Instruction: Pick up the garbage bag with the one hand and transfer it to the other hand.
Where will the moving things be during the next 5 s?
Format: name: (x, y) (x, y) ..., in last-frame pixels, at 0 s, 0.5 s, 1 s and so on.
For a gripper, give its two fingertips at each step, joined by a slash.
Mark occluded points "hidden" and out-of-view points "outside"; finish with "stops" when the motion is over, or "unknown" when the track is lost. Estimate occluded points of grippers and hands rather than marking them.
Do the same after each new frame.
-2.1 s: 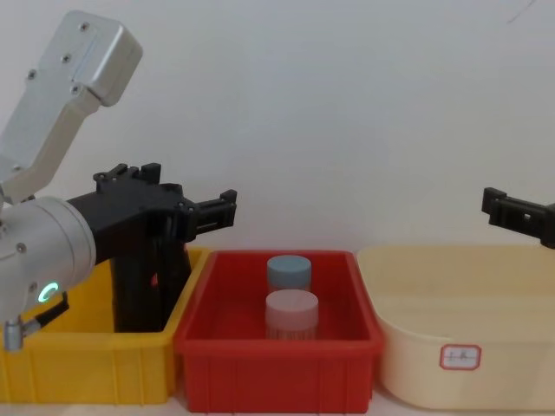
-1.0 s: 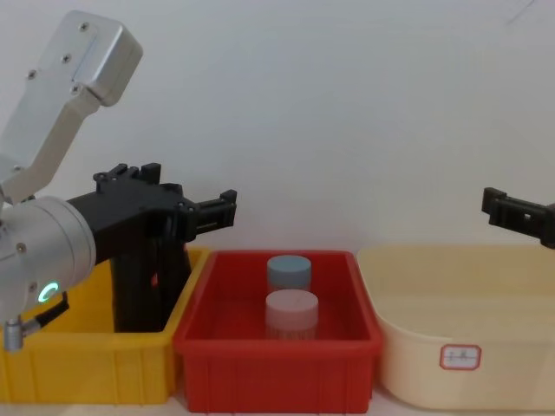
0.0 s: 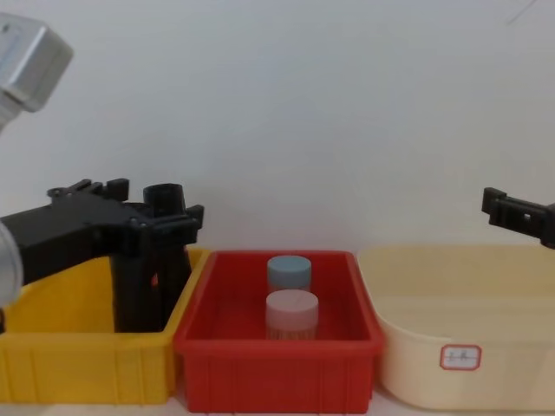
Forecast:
black garbage bag roll: (138, 284) (138, 284) (138, 284) (138, 284) (138, 284) (138, 284) (135, 284) (131, 283) (130, 273) (140, 224) (165, 143)
robot's left gripper: (127, 187)/(197, 216) (101, 200)/(168, 226) (98, 204)/(163, 225) (95, 211)/(158, 232) (97, 213)/(160, 233) (92, 215)/(155, 234) (96, 216)/(158, 235) (107, 219)/(148, 232) (112, 218)/(144, 228) (120, 161)/(148, 169) (136, 62)/(160, 66)
robot's right gripper: (484, 195)/outside (484, 195)/outside (484, 195)/outside (484, 195)/outside (484, 195)/outside (484, 195)/outside (484, 195)/outside (484, 195)/outside (484, 195)/outside (473, 190)/(547, 171) (457, 186)/(522, 155)

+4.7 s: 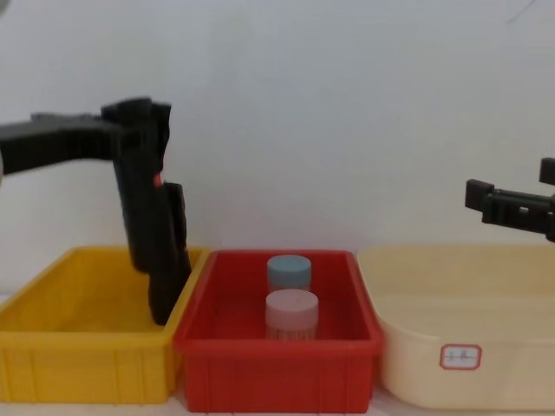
black garbage bag roll: (146, 185) (177, 116) (216, 72) (263, 71) (304, 78) (335, 85) (352, 90) (357, 95) (359, 98) (380, 95) (413, 88)
robot's left gripper: (126, 116)/(151, 122) (147, 28)/(170, 30) outside outside outside outside outside (323, 10)/outside (323, 15)/(345, 3) (322, 17)/(349, 1) (308, 24)/outside
robot's right gripper: (467, 188)/(539, 165) (448, 183)/(509, 146) (415, 179)/(467, 124) (395, 179)/(449, 121) (388, 185)/(443, 137) (365, 177)/(422, 133) (340, 174)/(399, 137) (325, 172)/(383, 140) (326, 165)/(364, 145) (328, 161)/(361, 144) (349, 137)/(383, 124)

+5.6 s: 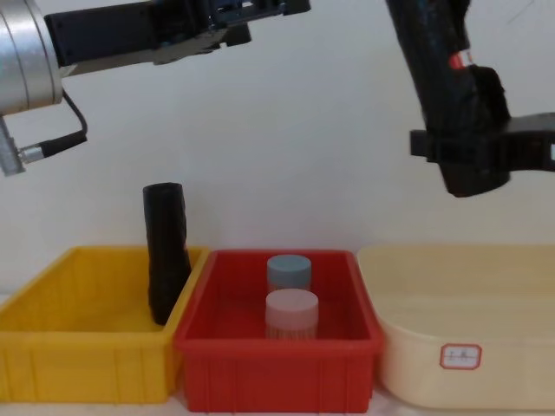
black garbage bag roll: (454, 81) (500, 122) (515, 151) (497, 268) (449, 309) (438, 312) stops
robot's left gripper: (247, 27)/outside (197, 52)/(259, 35) (149, 99)/(215, 93) (125, 140)/(193, 141) (117, 152)/(186, 154) (115, 156)/(184, 158) stops
robot's right gripper: (413, 137)/(448, 126) (468, 172)/(504, 162) (490, 200)/(525, 190) (481, 213)/(519, 200) (469, 222)/(527, 200) (460, 226)/(518, 203) (419, 247)/(473, 216) (394, 253)/(446, 220) (361, 263)/(409, 228) (321, 272)/(365, 235) (285, 281)/(328, 243)

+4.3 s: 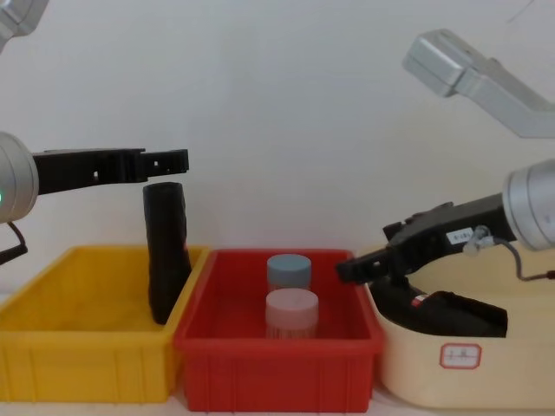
toothpick jar with pink lid: (291, 329) (291, 329) (291, 329) (291, 329) (291, 329) (291, 329) (291, 329) (291, 329) (292, 329) (294, 325) (314, 294)
robot's right gripper: (336, 270)/(381, 233) (299, 277)/(342, 238) (270, 285)/(313, 247) (252, 291)/(295, 253) (241, 296)/(283, 259) (246, 301)/(287, 265) (263, 307)/(301, 272) (262, 319)/(299, 282) (263, 323)/(300, 287) (268, 318)/(293, 294) (272, 300)/(297, 278)

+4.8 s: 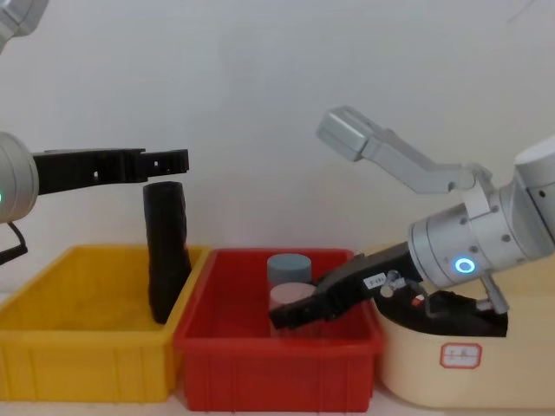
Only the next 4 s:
toothpick jar with pink lid: (295, 323) (342, 250) (389, 177) (467, 185) (537, 228) (546, 306) (552, 312) stops
robot's left gripper: (114, 156)/(183, 159) (114, 156)/(183, 159) (114, 156)/(183, 159) (114, 156)/(183, 159) (114, 156)/(183, 159) (114, 156)/(183, 159) (119, 155)/(187, 158) (159, 155)/(224, 161) (183, 160)/(246, 167)
robot's right gripper: (269, 316)/(294, 292) (293, 247)/(321, 230) (367, 146)/(399, 138) (455, 132)/(491, 124) (522, 200)/outside (533, 232)/outside (524, 213)/outside (492, 163)/(553, 146) (449, 154)/(510, 137)

